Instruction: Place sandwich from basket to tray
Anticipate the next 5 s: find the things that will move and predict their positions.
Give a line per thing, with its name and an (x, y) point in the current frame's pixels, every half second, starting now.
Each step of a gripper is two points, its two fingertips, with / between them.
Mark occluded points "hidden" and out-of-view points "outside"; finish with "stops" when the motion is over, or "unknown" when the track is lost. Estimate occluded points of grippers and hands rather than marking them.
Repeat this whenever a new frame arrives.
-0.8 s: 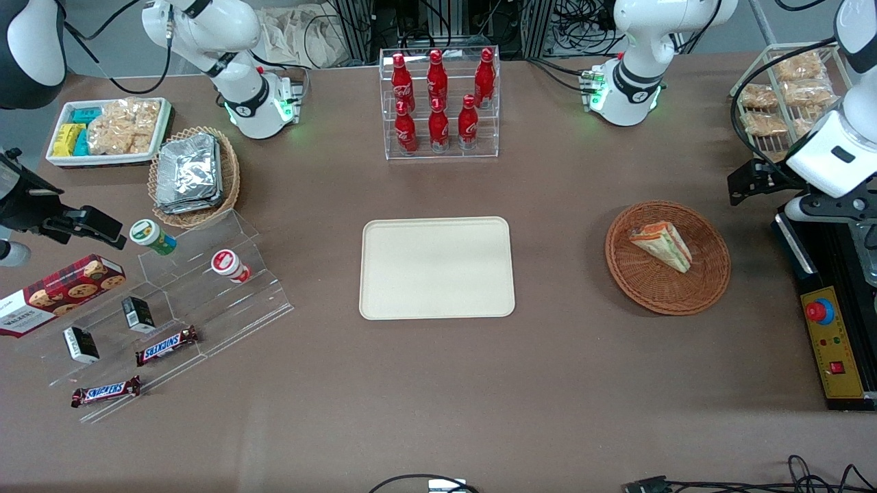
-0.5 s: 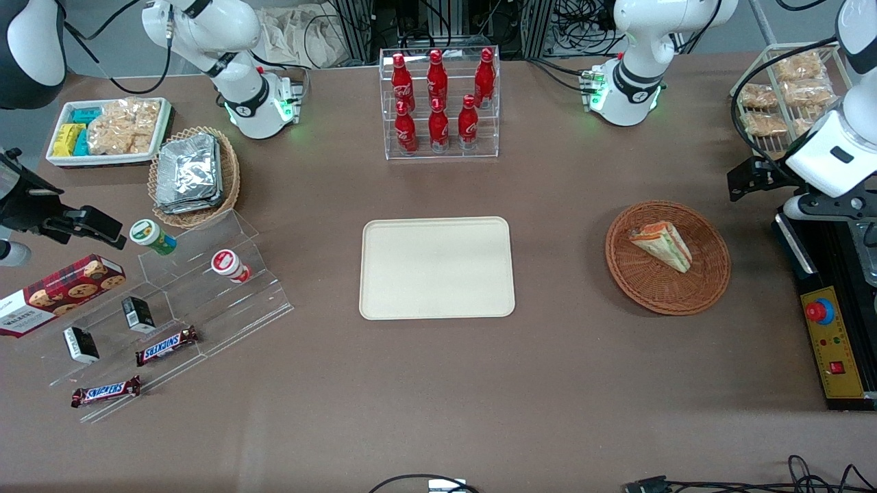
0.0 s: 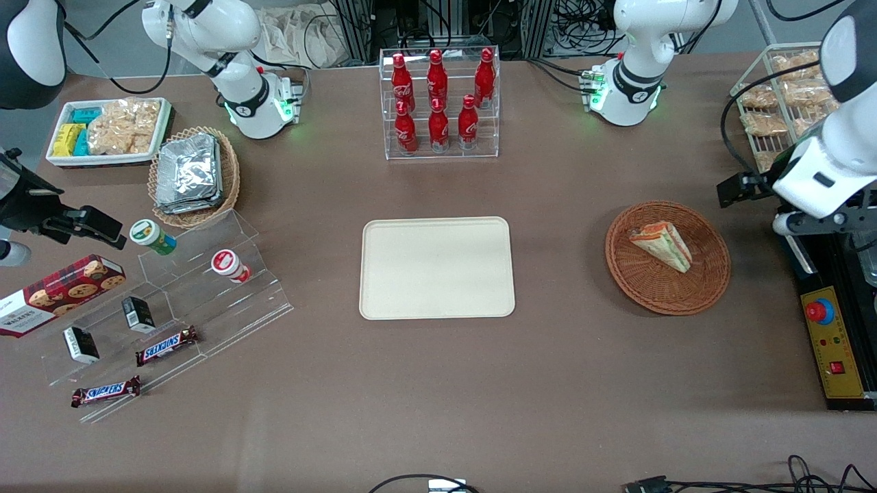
triangular sandwich: (663, 245) (663, 245) (663, 245) (663, 245) (663, 245) (665, 245) (669, 245) (675, 245) (686, 249) (636, 250) (574, 249)
gripper: (724, 202)/(780, 199) (706, 226)/(750, 212) (689, 234)/(723, 213) (671, 240)/(696, 216) (660, 243)/(683, 219) (654, 246)/(676, 222) (659, 243)/(670, 231) (669, 242)/(676, 235) (684, 239)/(692, 236) (631, 235)/(640, 235) (560, 227)/(569, 228)

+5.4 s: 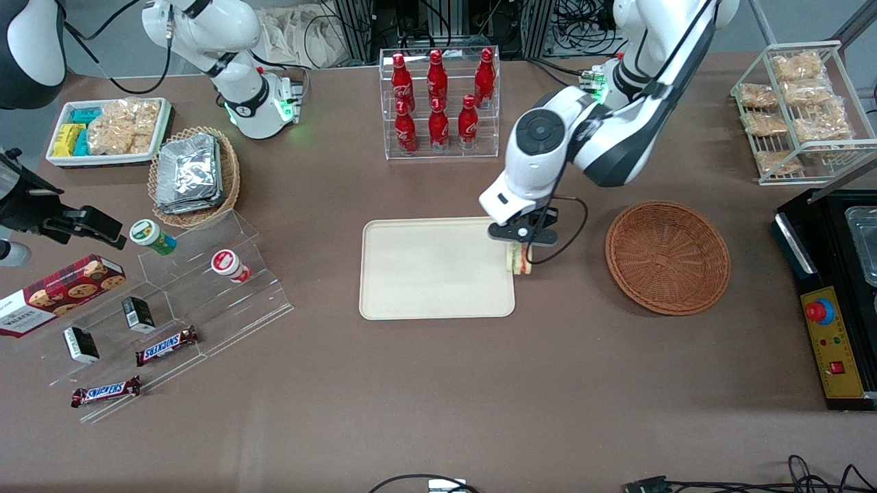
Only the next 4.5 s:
triangular sandwich: (521, 248) (505, 250) (489, 251) stops
gripper: (518, 228)/(526, 229) (490, 238)/(498, 239) (483, 243)/(491, 244) (476, 242)/(488, 243) (468, 248)/(504, 249) (506, 281)/(546, 272) (566, 293)/(608, 274) (607, 283)/(652, 266) (688, 241)/(740, 230) (735, 194)/(795, 193)

